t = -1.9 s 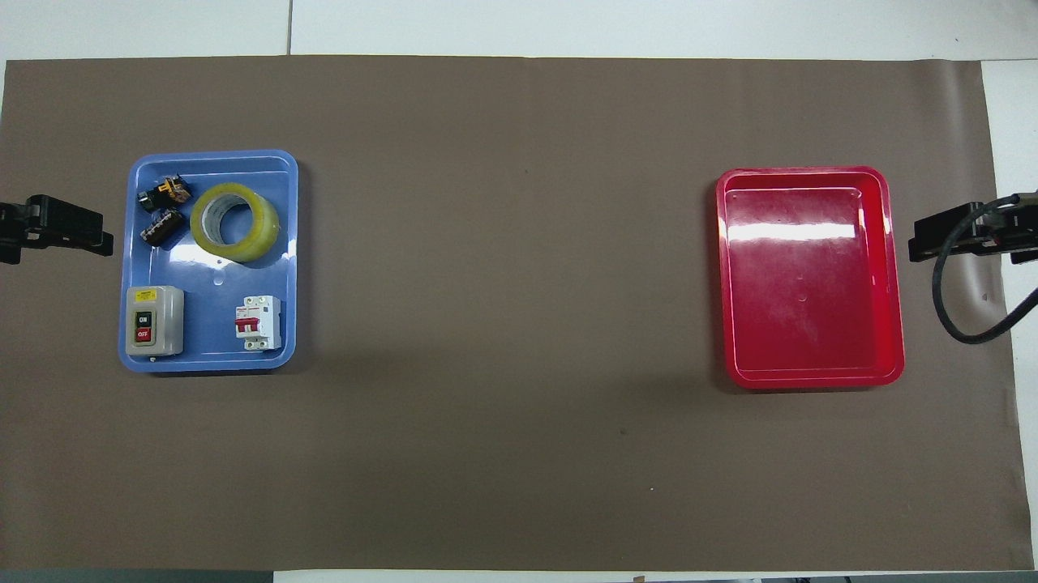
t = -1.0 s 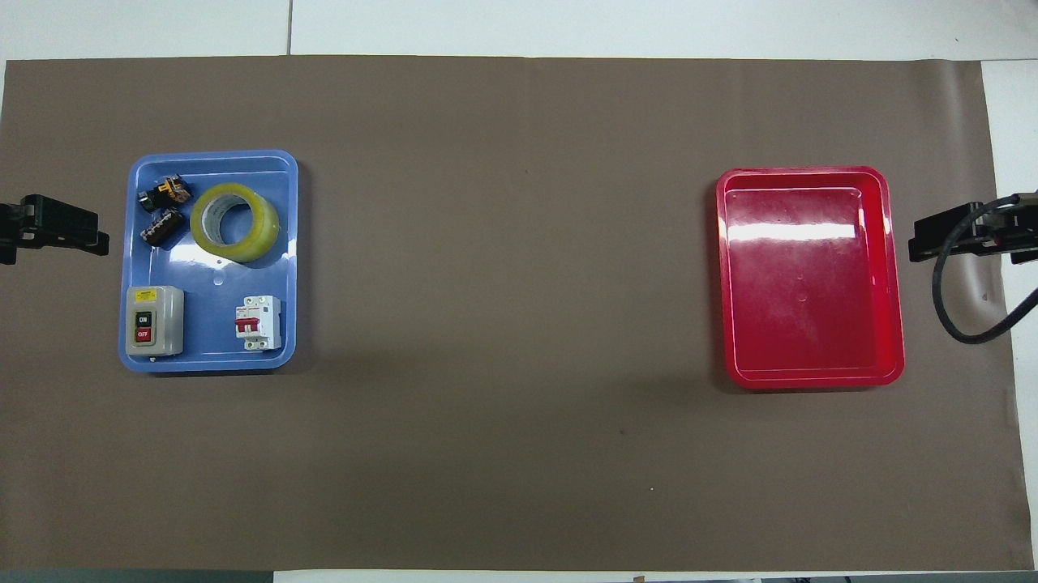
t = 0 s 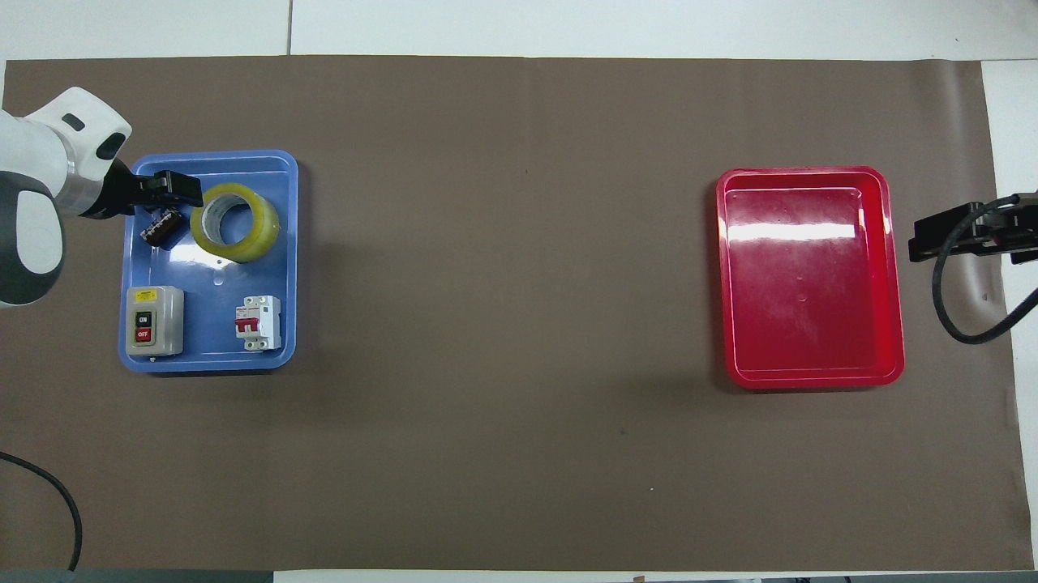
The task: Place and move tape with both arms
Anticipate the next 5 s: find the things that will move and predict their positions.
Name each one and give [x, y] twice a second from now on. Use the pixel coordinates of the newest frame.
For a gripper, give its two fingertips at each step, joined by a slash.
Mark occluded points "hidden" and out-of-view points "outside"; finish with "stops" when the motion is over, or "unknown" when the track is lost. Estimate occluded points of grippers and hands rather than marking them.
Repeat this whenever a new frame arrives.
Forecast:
yellow tape roll: [235, 222] [235, 222] [235, 222] [230, 222] [233, 220] [325, 236] [455, 269] [517, 289] [534, 295] stops
robot's left gripper: [190, 194]/[126, 203] [208, 206]/[149, 215] [219, 219]/[166, 227] [205, 223]/[192, 225] [159, 220]/[144, 222] [296, 232]/[282, 235] [436, 267]/[422, 271] [501, 294]/[489, 297] [513, 291]/[492, 295] [455, 261]/[390, 271] [304, 226]/[231, 236]
robot's right gripper: [1016, 251]/[919, 249] [1016, 251]/[919, 249] [1016, 251]/[919, 249] [1016, 251]/[919, 249] [1016, 251]/[919, 249] [1016, 251]/[919, 249] [1016, 251]/[919, 249] [1016, 251]/[919, 249] [1016, 251]/[919, 249] [1016, 251]/[918, 250] [987, 244]/[892, 251]

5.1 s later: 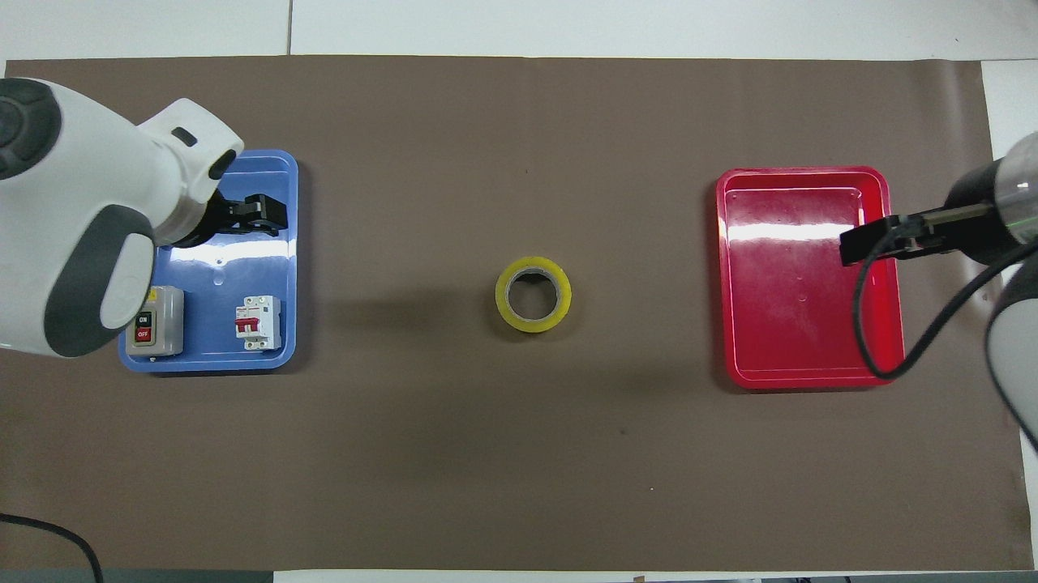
yellow tape roll: [534, 295] [534, 295] [534, 295] [534, 295] [534, 295] [535, 289] [603, 250] [735, 231] [808, 250] [813, 270] [808, 281]
robot's left gripper: [265, 223]/[190, 232] [135, 224]/[50, 234] [98, 230]/[10, 245] [94, 239]/[6, 250] stops
robot's right gripper: [941, 242]/[848, 254] [678, 241]/[608, 262] [601, 274]/[544, 297] [588, 285]/[536, 308] [580, 284]/[542, 300] [567, 289]/[555, 294] [629, 232]/[615, 235] [785, 215]/[771, 220] [845, 239]/[833, 245] [842, 256]/[830, 262] [839, 263]/[824, 270]

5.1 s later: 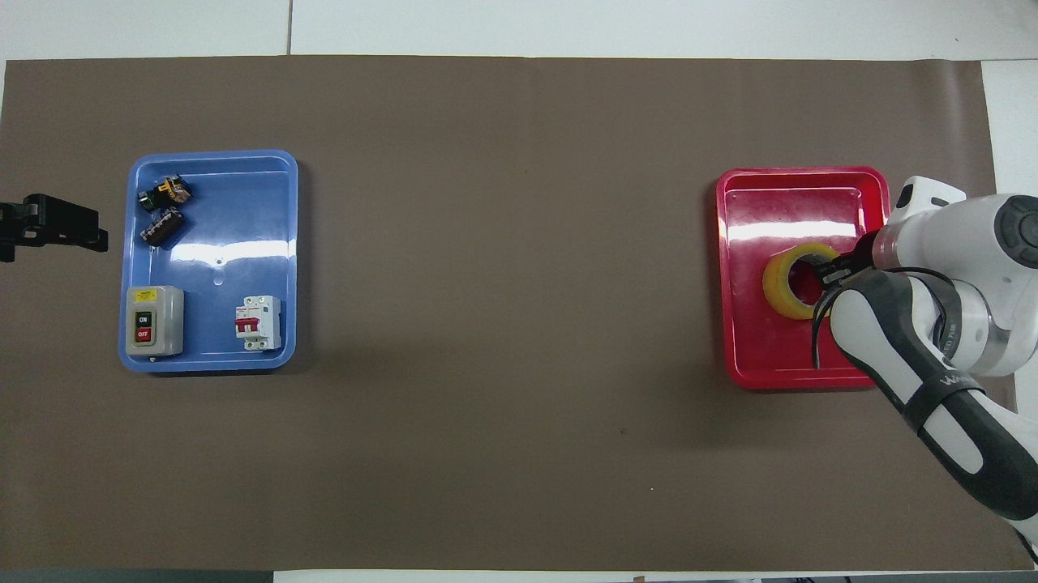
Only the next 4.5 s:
robot's right gripper: [842, 260]/[822, 270] [872, 230]/[810, 246] [907, 215]/[828, 214] [1009, 251]/[918, 242] outside/[946, 265] outside/[944, 266] [1032, 260]/[932, 257] stops

